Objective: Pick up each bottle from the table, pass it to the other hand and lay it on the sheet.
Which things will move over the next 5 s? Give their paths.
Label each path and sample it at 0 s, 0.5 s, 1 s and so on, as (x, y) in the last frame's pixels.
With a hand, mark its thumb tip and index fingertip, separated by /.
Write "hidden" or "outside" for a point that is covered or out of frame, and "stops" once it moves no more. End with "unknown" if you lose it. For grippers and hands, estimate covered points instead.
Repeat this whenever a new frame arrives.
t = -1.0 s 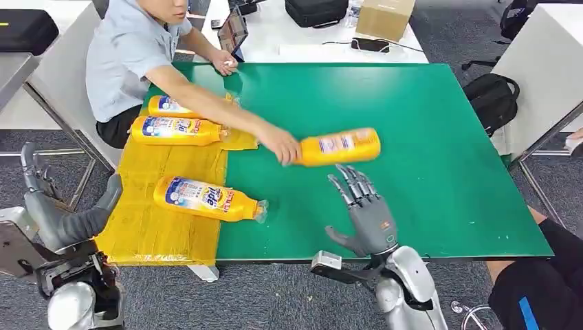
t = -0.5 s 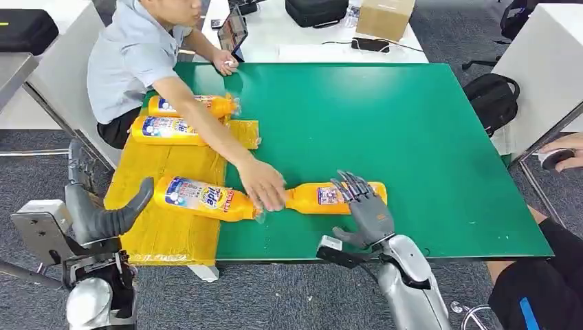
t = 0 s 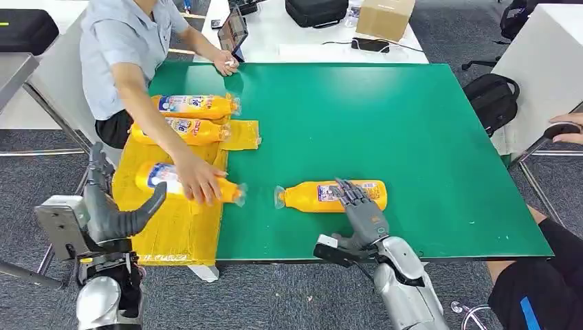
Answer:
orange detergent bottle: (333, 196) (335, 197) (334, 194) (333, 190) (331, 185) (313, 179) (279, 171) (220, 192) (195, 205) (191, 208) (187, 209)
orange detergent bottle: (188, 183) (170, 152) stops
left robot hand: (162, 184)/(97, 143) (174, 200)/(118, 161) (178, 195)/(125, 155) (183, 192)/(132, 150) (188, 192)/(140, 150) (205, 207)/(162, 159) (239, 239)/(207, 178) (249, 237)/(215, 175) (242, 228)/(209, 166) (236, 228)/(206, 183) (228, 227)/(202, 190)
right robot hand: (333, 236)/(331, 188) (357, 221)/(362, 176) (351, 215)/(358, 171) (348, 209)/(355, 172) (346, 203)/(352, 174) (327, 202)/(334, 170) (289, 206)/(300, 162) (248, 230)/(246, 176) (229, 246)/(220, 187) (222, 250)/(208, 189) (216, 257)/(204, 189)
human hand (person in light blue shirt) on the left: (227, 174)/(220, 198) (200, 136)/(200, 159) (211, 84)/(216, 98) (215, 65)/(222, 76) (173, 31)/(182, 36) (132, 0)/(144, 0) (135, 1)/(149, 0) (154, 3)/(170, 1) (153, 1)/(169, 0) (142, 1)/(157, 0) (137, 2)/(153, 0)
human hand (person in light blue shirt) on the right: (233, 61)/(236, 69) (234, 62)/(237, 69) (228, 61)/(230, 69) (225, 62)/(226, 72) stops
human hand (person in black shorts) on the right: (553, 139)/(549, 120) (549, 139)/(546, 120) (519, 158)/(512, 144) (513, 166)/(504, 154) (540, 159)/(525, 152) (570, 173)/(551, 169) (570, 228)/(560, 217) (574, 272)/(567, 259) (574, 278)/(566, 265) (573, 278)/(565, 264) (575, 262)/(559, 254)

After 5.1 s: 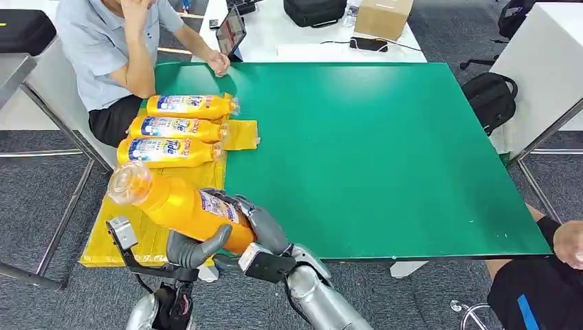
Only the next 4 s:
orange detergent bottle: (186, 210) (185, 210) (157, 201) (130, 179) (158, 175) (190, 204) (202, 205) (200, 213) (200, 211)
left robot hand: (227, 227)/(200, 191) (226, 227)/(200, 191) (198, 218)/(165, 185) (157, 200)/(120, 171) (164, 200)/(143, 165) (191, 222)/(185, 185) (207, 227)/(208, 177) (222, 236)/(212, 178) (209, 207)/(172, 149)
right robot hand: (215, 258)/(204, 190) (227, 248)/(205, 191) (240, 244)/(214, 186) (252, 241)/(237, 181) (256, 239)/(238, 178) (260, 238)/(238, 176) (261, 237)/(236, 175) (264, 236)/(239, 171) (286, 242)/(296, 164)
human hand (person in light blue shirt) on the left: (137, 2)/(152, 0) (139, 2)/(154, 0) (160, 7)/(173, 9) (205, 23)/(214, 31) (219, 38)/(225, 49) (225, 43)/(232, 51) (232, 50)/(238, 56) (228, 47)/(234, 55) (226, 44)/(233, 51)
human hand (person in black shorts) on the right: (576, 258)/(558, 252) (558, 230)/(552, 248) (560, 229)/(553, 248) (565, 227)/(556, 245) (570, 223)/(560, 240) (568, 219)/(559, 238) (567, 220)/(558, 238) (575, 219)/(576, 234) outside
human hand (person in black shorts) on the left: outside outside outside outside (558, 277)/(532, 284) (549, 263)/(521, 268) (571, 257)/(558, 266) outside outside

